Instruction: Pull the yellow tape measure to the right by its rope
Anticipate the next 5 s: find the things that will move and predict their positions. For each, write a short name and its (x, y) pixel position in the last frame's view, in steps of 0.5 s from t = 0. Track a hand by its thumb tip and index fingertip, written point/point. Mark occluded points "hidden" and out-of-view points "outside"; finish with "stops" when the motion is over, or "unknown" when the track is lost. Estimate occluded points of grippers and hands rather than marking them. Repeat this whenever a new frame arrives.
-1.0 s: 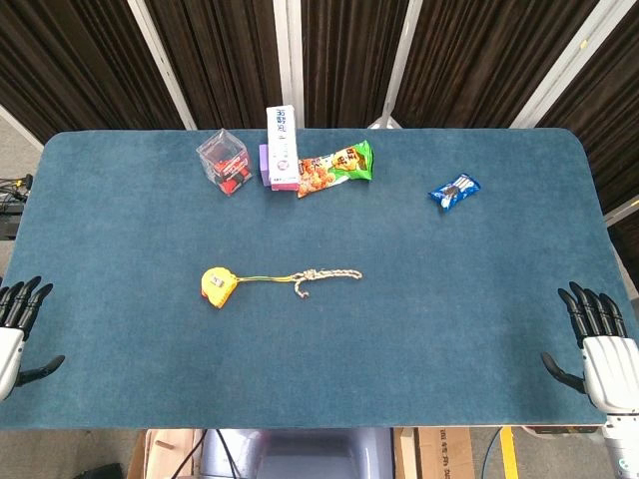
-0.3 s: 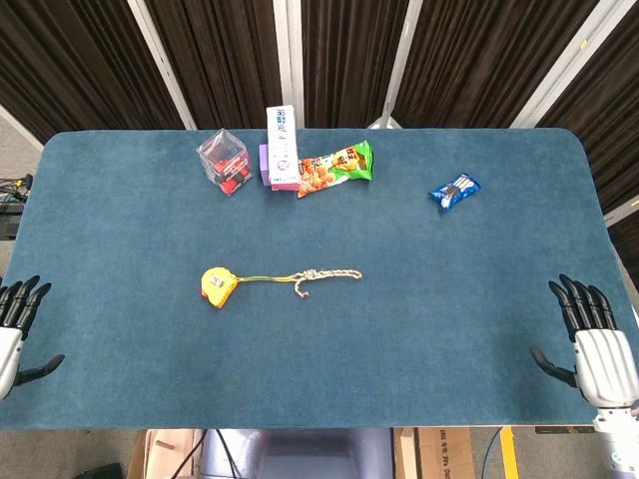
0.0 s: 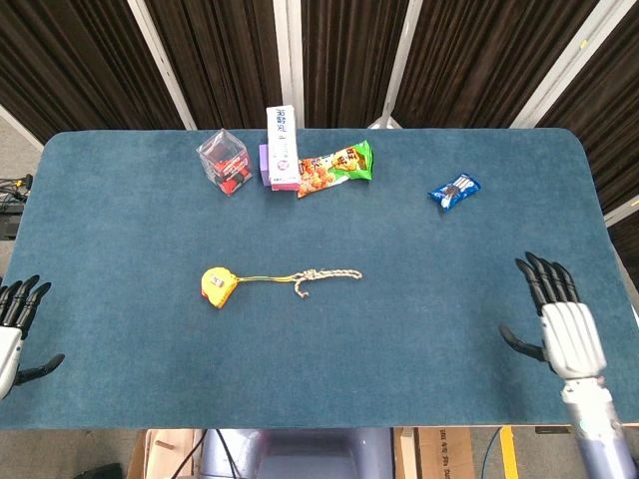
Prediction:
yellow tape measure: (218, 286) (218, 286) (218, 286) (218, 286) (218, 286) (218, 286) (218, 286) (225, 286) (267, 287) (350, 284) (453, 274)
knotted beige rope: (323, 276) (323, 276) (323, 276) (323, 276) (323, 276) (323, 276) (323, 276) (331, 276) (374, 272) (457, 254) (562, 237)
right robot hand: (501, 327)/(517, 260) (417, 287)/(416, 249) (375, 278)/(374, 259) (361, 279)/(360, 267) (352, 279)/(352, 271) (351, 279)/(352, 271) (350, 278)/(351, 271) (365, 277)/(365, 269) (409, 270)/(410, 262) (493, 249)/(496, 242) (600, 229)/(607, 222)

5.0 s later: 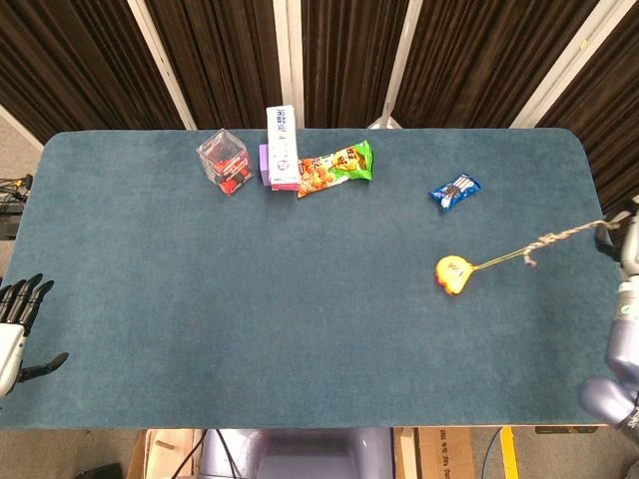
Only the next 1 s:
yellow tape measure: (453, 274) (489, 271) (489, 271)
knotted beige rope: (562, 237) (585, 249) (581, 252)
right robot hand: (600, 229)/(607, 222) (619, 245)/(625, 237) (560, 294)/(574, 244)

